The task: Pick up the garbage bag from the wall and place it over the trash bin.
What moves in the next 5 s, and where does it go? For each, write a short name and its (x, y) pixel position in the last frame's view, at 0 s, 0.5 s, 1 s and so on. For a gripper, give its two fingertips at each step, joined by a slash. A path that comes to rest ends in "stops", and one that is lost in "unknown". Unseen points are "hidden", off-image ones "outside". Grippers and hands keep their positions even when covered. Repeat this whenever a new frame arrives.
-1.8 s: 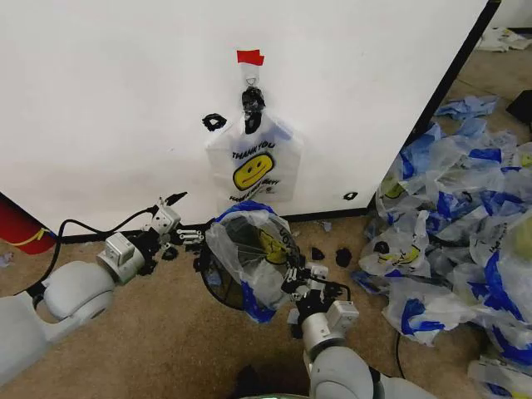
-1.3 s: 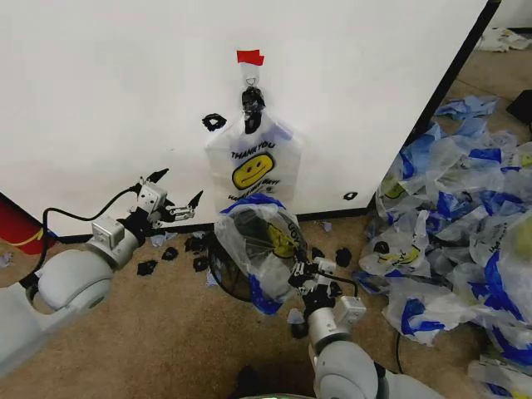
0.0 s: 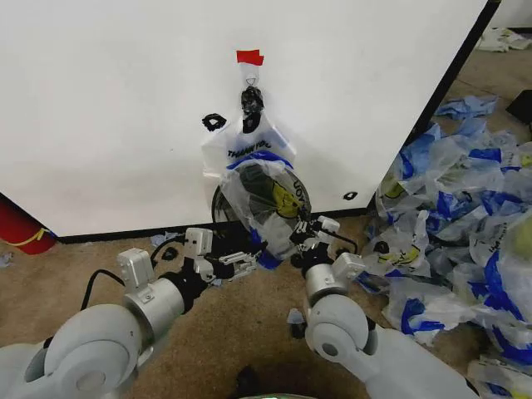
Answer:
translucent smiley garbage bag with blue handles: (265, 204) (261, 205) (262, 209) (263, 210) (264, 210) (265, 210) (267, 211) (269, 209) (268, 213) (267, 217) (266, 220)
black mesh trash bin: (261, 210) (257, 213) (258, 215) (260, 215) (261, 215) (262, 215) (263, 215) (265, 214) (267, 215) stops
robot's left gripper: (235, 238)/(266, 242) (252, 243)/(279, 245) (250, 241)/(276, 243) (248, 238)/(275, 240) (247, 244)/(273, 245) (258, 245)/(266, 246) (260, 244)/(260, 244) (250, 246)/(250, 246) (236, 260)/(236, 260) (224, 259)/(224, 259) (213, 263)/(214, 263)
robot's right gripper: (301, 208)/(301, 208) (297, 210)/(297, 210) (299, 213)/(298, 212) (300, 214)/(300, 214) (301, 213)/(301, 213) (302, 214)/(302, 214) (304, 214)/(304, 214) (306, 211)/(306, 211) (309, 213)/(309, 213) (313, 216)/(313, 216) (310, 220)/(310, 220)

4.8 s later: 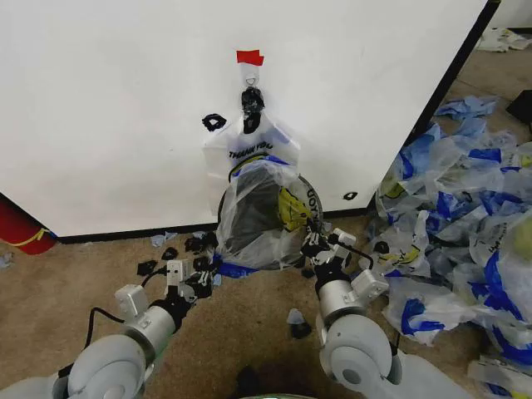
translucent smiley garbage bag with blue handles: (266, 219) (265, 221) (265, 223) (264, 224) (265, 225) (266, 226) (265, 228) (267, 233) (274, 233) (278, 233) (280, 245)
black mesh trash bin: (269, 218) (268, 219) (268, 221) (267, 223) (268, 223) (269, 224) (269, 226) (272, 231) (278, 232) (283, 233) (285, 243)
robot's left gripper: (218, 261)/(218, 261) (208, 263)/(209, 263) (205, 268)/(205, 268) (205, 268)/(205, 268) (203, 266)/(204, 266) (197, 268)/(213, 267) (183, 273)/(212, 271) (174, 270)/(206, 268) (172, 274)/(203, 271) (170, 250)/(202, 247) (177, 250)/(209, 250)
robot's right gripper: (311, 218)/(311, 218) (310, 223)/(310, 223) (309, 224)/(309, 224) (309, 225)/(309, 225) (310, 224)/(310, 224) (311, 225)/(311, 225) (310, 226)/(310, 226) (313, 230)/(313, 230) (320, 230)/(320, 230) (321, 229)/(321, 229) (326, 247)/(326, 247)

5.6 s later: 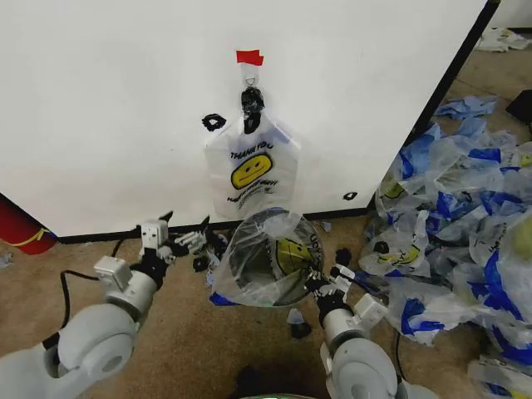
translucent smiley garbage bag with blue handles: (268, 259) (267, 251) (268, 246) (262, 241) (254, 249) (251, 253) (250, 256) (252, 261) (252, 269) stops
black mesh trash bin: (274, 257) (273, 249) (271, 243) (264, 241) (255, 247) (252, 251) (251, 253) (252, 259) (253, 268) stops
robot's left gripper: (173, 214)/(207, 218) (210, 217)/(235, 216) (234, 233)/(239, 232) (256, 245)/(256, 245) (272, 250)/(272, 250) (276, 251)/(276, 251) (268, 246)/(268, 246) (269, 241)/(269, 241) (275, 235)/(276, 235) (277, 239)/(277, 239) (268, 237)/(268, 237)
robot's right gripper: (312, 261)/(311, 261) (311, 252)/(311, 252) (309, 243)/(309, 243) (304, 233)/(304, 233) (293, 235)/(293, 235) (288, 237)/(288, 237) (290, 239)/(290, 239) (290, 244)/(289, 244) stops

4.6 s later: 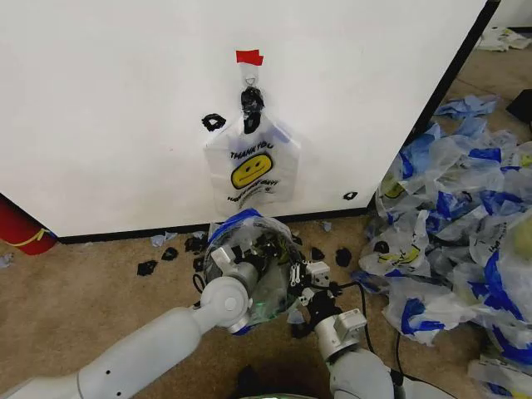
robot's left gripper: (276, 238)/(276, 238) (267, 237)/(267, 237) (271, 235)/(271, 235) (269, 239)/(269, 239) (268, 247)/(268, 247) (273, 252)/(273, 252) (277, 254)/(277, 254) (281, 254)/(281, 254) (286, 249)/(286, 249) (289, 245)/(289, 244) (292, 237)/(292, 237)
robot's right gripper: (290, 247)/(290, 247) (288, 250)/(288, 250) (285, 263)/(285, 263) (286, 257)/(285, 257) (288, 248)/(288, 248) (292, 241)/(292, 241) (290, 237)/(290, 237) (290, 238)/(290, 238) (289, 244)/(289, 244) stops

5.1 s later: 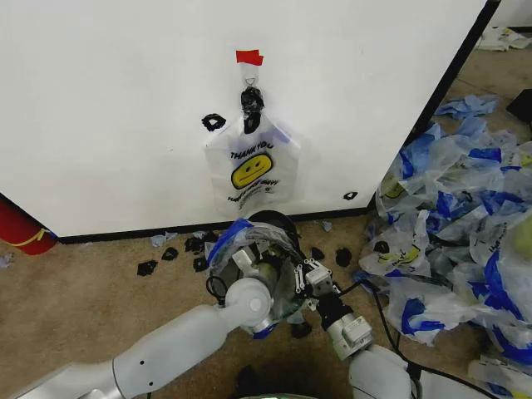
translucent smiley garbage bag with blue handles: (255, 274) (261, 266) (263, 263) (266, 261) (269, 258) (275, 258) (280, 257) (280, 255) (279, 254) stops
black mesh trash bin: (258, 267) (264, 260) (267, 258) (269, 256) (272, 254) (278, 253) (283, 252) (283, 250) (282, 248) stops
robot's left gripper: (290, 238)/(290, 238) (286, 241)/(286, 241) (273, 243)/(273, 243) (280, 247)/(280, 247) (286, 247)/(287, 247) (288, 247)/(288, 247) (270, 242)/(271, 242) (263, 238)/(263, 238) (258, 231)/(258, 231) (264, 231)/(264, 231) (267, 232)/(267, 231)
robot's right gripper: (290, 246)/(290, 246) (296, 240)/(296, 240) (303, 235)/(303, 235) (302, 235)/(302, 235) (305, 233)/(305, 233) (313, 232)/(313, 232) (314, 230)/(314, 230) (315, 230)/(315, 230) (311, 230)/(311, 230) (314, 226)/(314, 226) (315, 226)/(315, 226)

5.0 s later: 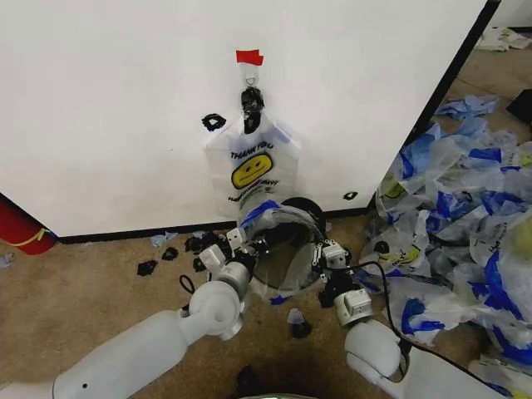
translucent smiley garbage bag with blue handles: (278, 250) (287, 250) (280, 249) (253, 259) (248, 263) (248, 266) (251, 267) (269, 262) (268, 255) (263, 254) (261, 256)
black mesh trash bin: (283, 245) (290, 247) (283, 247) (258, 255) (252, 259) (251, 262) (254, 263) (271, 258) (272, 252) (268, 250) (266, 252)
robot's left gripper: (267, 232)/(267, 231) (265, 237)/(265, 237) (239, 216)/(239, 216) (228, 204)/(228, 204) (225, 202)/(225, 202) (227, 204)/(227, 204) (219, 204)/(232, 198) (208, 208)/(233, 203) (220, 213)/(245, 207) (220, 212)/(242, 206) (224, 208)/(233, 206)
robot's right gripper: (315, 226)/(315, 226) (324, 228)/(324, 228) (320, 233)/(320, 233) (295, 244)/(295, 244) (286, 252)/(286, 252) (289, 257)/(289, 257) (290, 248)/(290, 248) (307, 237)/(307, 237) (308, 232)/(308, 232) (305, 230)/(305, 230) (304, 232)/(304, 232)

